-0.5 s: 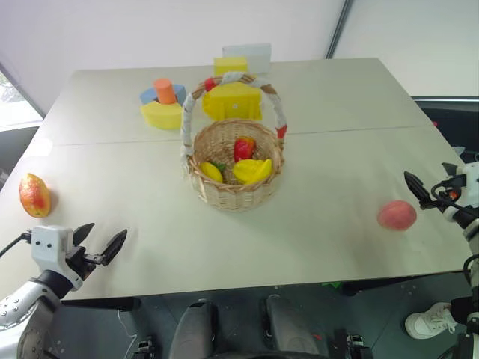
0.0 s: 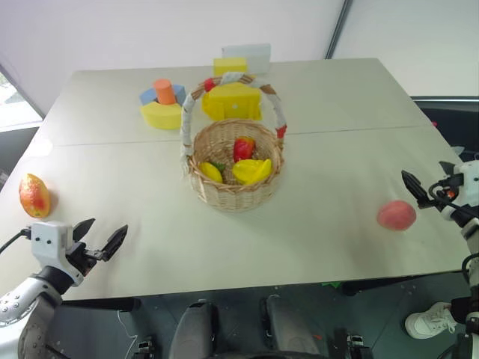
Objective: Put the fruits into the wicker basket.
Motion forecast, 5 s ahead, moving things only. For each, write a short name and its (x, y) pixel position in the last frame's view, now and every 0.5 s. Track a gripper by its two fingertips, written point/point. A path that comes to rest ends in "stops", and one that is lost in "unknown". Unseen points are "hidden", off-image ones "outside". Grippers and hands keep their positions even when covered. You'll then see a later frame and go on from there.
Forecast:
red-yellow mango: (35, 195) (35, 195) (35, 195) (49, 193) (84, 187) (119, 182) (190, 163) (232, 154) (233, 164) (233, 164) (229, 164)
pink peach: (397, 215) (397, 215) (397, 215) (397, 215) hidden hidden hidden hidden (397, 215) (398, 216) (368, 196)
left gripper: (95, 218)/(128, 225) (65, 202)/(92, 202) (35, 186)/(55, 180) (36, 180)/(55, 174) (75, 178)/(97, 181) (113, 177)/(138, 188) (184, 157)/(204, 178) (241, 149)/(256, 177) (265, 166)/(280, 204) (268, 172)/(281, 210) (242, 165)/(255, 201)
right gripper: (402, 171)/(439, 162) (331, 184)/(357, 161) (260, 197)/(275, 160) (232, 200)/(244, 157) (236, 192)/(250, 151) (239, 184)/(255, 145) (250, 179)/(266, 140) (297, 192)/(317, 158) (366, 216)/(389, 188) (383, 219)/(408, 198) (354, 206)/(376, 184)

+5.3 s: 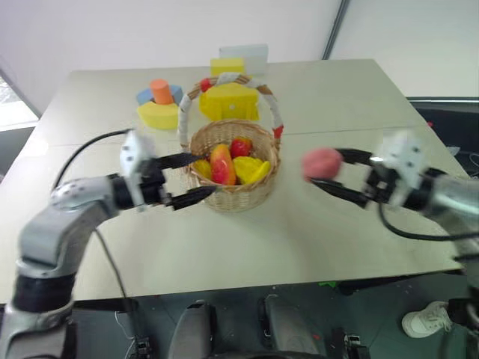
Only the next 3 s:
red-yellow mango: (223, 165) (231, 165) (225, 165) (227, 165) (276, 152) (338, 137) (377, 129)
pink peach: (322, 165) (246, 144) (249, 166) (249, 166) (296, 157) (355, 146) (393, 140)
wicker basket: (237, 154) (237, 154) (237, 154) (237, 154) (288, 145) (353, 134) (394, 128)
red apple-like fruit: (245, 148) hidden (245, 148) (245, 148) (300, 145) (368, 141) (411, 140)
yellow starfruit: (253, 171) (253, 171) (253, 171) (253, 171) (301, 165) (360, 157) (397, 153)
small yellow fruit: (212, 173) (212, 173) (212, 173) (212, 173) (261, 157) (322, 137) (361, 126)
left gripper: (205, 156)/(218, 188) (179, 156)/(201, 183) (188, 159)/(210, 186) (197, 157)/(218, 184) (204, 156)/(226, 182) (211, 154)/(232, 181) (213, 155)/(234, 181)
right gripper: (308, 179)/(329, 150) (234, 159)/(251, 130) (263, 173)/(284, 138) (269, 137)/(284, 127) (322, 125)/(335, 123) (388, 119)/(399, 120) (433, 113)/(442, 117)

